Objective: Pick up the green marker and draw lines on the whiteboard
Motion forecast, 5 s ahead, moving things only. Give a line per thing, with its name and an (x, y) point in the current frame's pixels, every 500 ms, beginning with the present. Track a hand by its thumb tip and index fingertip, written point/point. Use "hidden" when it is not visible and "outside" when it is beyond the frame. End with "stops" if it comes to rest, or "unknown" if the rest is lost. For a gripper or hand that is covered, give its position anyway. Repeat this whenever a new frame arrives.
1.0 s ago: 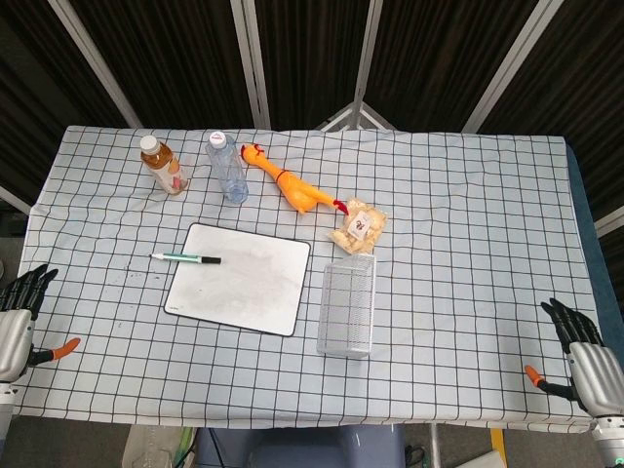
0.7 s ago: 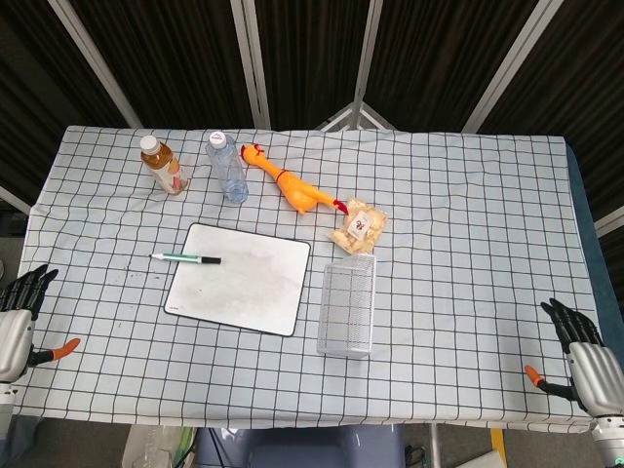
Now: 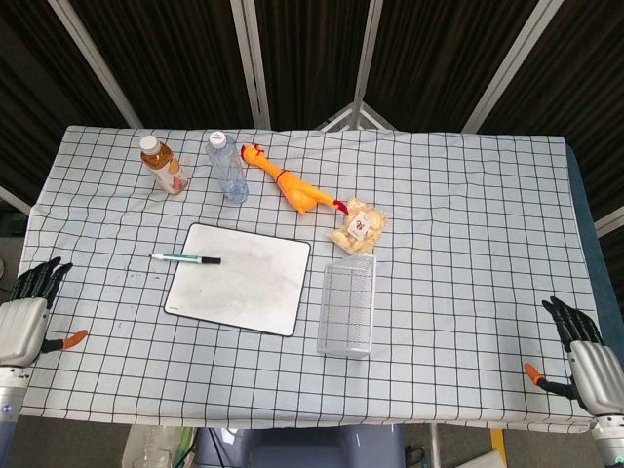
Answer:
green marker with black cap: (185, 258) (185, 258) (185, 258) (186, 258) (196, 256) (221, 249) (253, 261) (263, 268) (264, 269) (257, 267) (234, 247)
left robot hand: (87, 331)/(72, 263) (133, 281)/(133, 255) (171, 265)/(172, 250) (187, 262)/(188, 251) (202, 260)/(202, 250) (226, 254)/(225, 243) (255, 266)/(254, 256) (264, 273)/(263, 263) (266, 274)/(265, 264) (259, 272)/(258, 262) (236, 251)/(234, 242)

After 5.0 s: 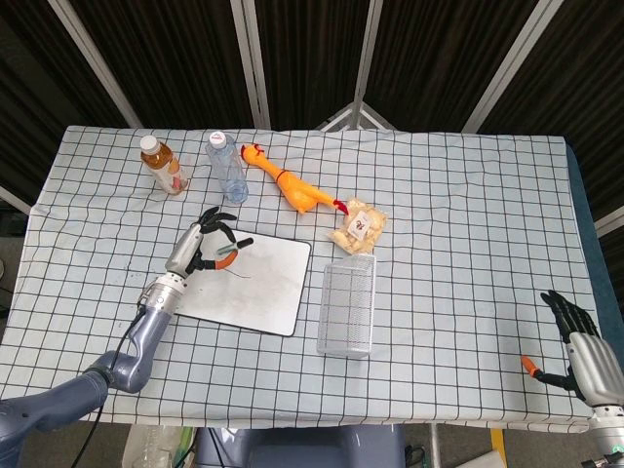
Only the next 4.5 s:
green marker with black cap: (234, 247) (261, 251) (277, 260) (283, 265) (273, 269) (253, 279) (231, 272) (215, 246) (182, 262) (168, 270)
left robot hand: (236, 251)/(234, 242) (263, 255)/(262, 246) (279, 264)/(278, 255) (286, 270)/(284, 260) (276, 274)/(274, 265) (255, 284)/(253, 274) (233, 276)/(231, 266) (219, 251)/(218, 242) (184, 265)/(186, 257) (173, 277)/(175, 266)

